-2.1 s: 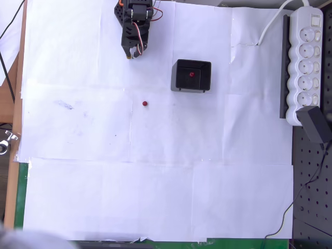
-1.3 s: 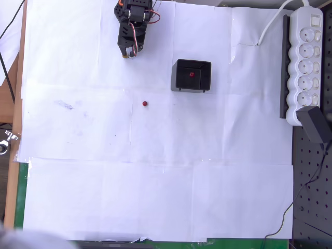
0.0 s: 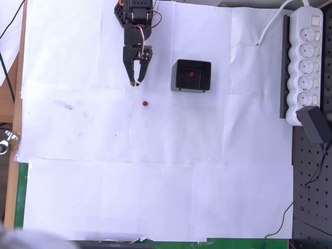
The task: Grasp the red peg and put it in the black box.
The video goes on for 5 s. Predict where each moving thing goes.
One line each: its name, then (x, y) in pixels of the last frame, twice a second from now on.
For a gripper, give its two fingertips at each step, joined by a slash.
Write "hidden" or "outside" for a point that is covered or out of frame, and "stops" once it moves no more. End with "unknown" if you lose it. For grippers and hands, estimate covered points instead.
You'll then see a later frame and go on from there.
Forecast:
black robot gripper: (133, 85)/(137, 85) (139, 95)/(143, 94) (142, 95)/(146, 94) (141, 93)/(145, 93) (141, 92)/(151, 92) (139, 93)/(155, 92) (136, 93)/(158, 90) (135, 95)/(160, 91) (135, 99)/(160, 94) (135, 102)/(161, 97) (135, 103)/(162, 98)

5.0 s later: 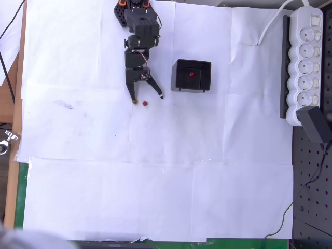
red peg: (145, 103) (145, 103) (145, 103) (145, 103) (145, 103) (146, 103) (146, 103) (146, 103) (146, 103) (145, 106) (149, 110)
black robot gripper: (135, 103)/(162, 98) (135, 104)/(163, 99) (136, 105)/(163, 99) (136, 105)/(164, 99) (138, 105)/(166, 98) (142, 105)/(170, 97) (142, 105)/(170, 98) (142, 106)/(160, 102) (142, 106)/(151, 105) (142, 108)/(149, 107) (145, 112)/(153, 111)

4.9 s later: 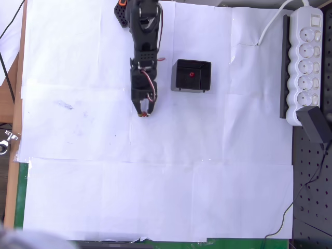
red peg: (144, 114) (169, 96) (194, 77) (198, 73) hidden hidden hidden hidden hidden hidden hidden
black robot gripper: (140, 116)/(148, 115) (165, 97)/(173, 97) (189, 79)/(198, 78) (194, 75)/(202, 74) (189, 77)/(218, 76) (160, 88)/(171, 87) (138, 67)/(143, 66) (134, 60)/(139, 59) stops

